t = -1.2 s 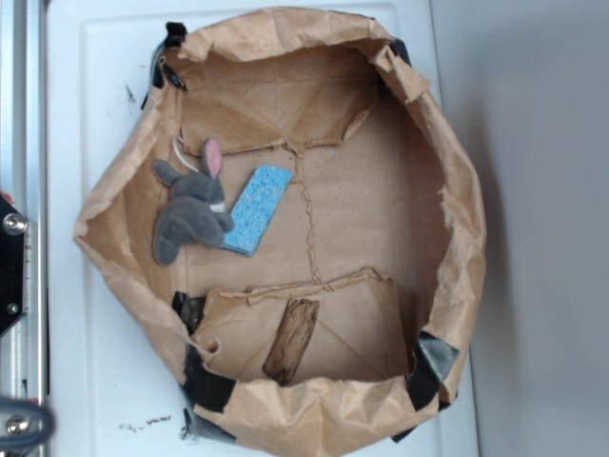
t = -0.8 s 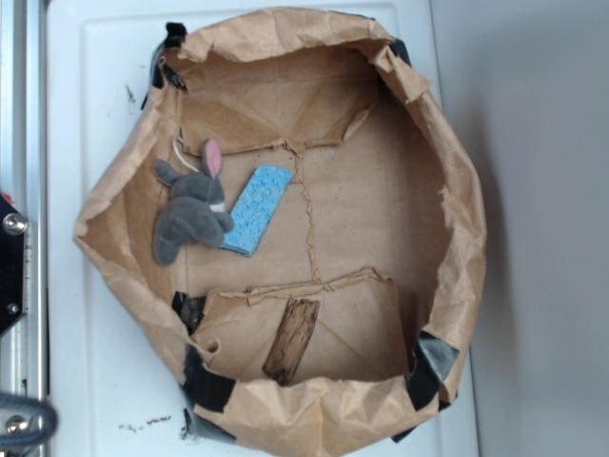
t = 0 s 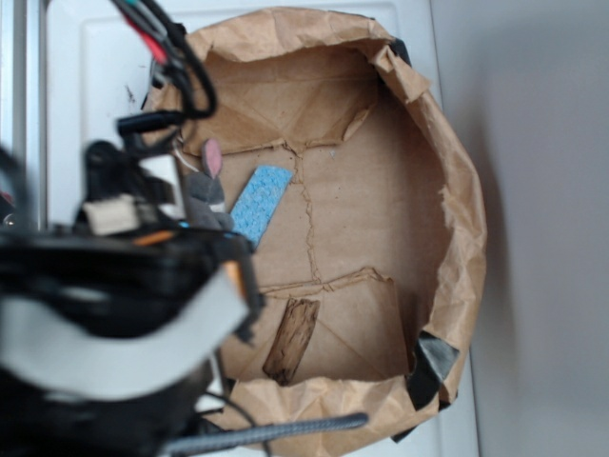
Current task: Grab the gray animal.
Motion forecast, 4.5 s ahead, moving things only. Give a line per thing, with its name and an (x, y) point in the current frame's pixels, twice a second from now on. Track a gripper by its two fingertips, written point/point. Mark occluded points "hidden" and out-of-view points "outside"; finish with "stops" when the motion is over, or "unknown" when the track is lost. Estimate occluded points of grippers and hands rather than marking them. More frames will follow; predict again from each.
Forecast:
blue sponge: (256, 210) (256, 210) (256, 210) (256, 210) (256, 210) hidden (256, 210) (256, 210) (257, 205) (261, 190)
black robot gripper: (173, 190)/(209, 381) (219, 223)/(249, 377) (220, 224)/(250, 378) (227, 183)/(264, 341) (238, 109)/(292, 267) (243, 149)/(274, 282) (248, 176)/(266, 286) (218, 161)/(238, 277) (206, 158)/(222, 270) (221, 171)/(225, 267)

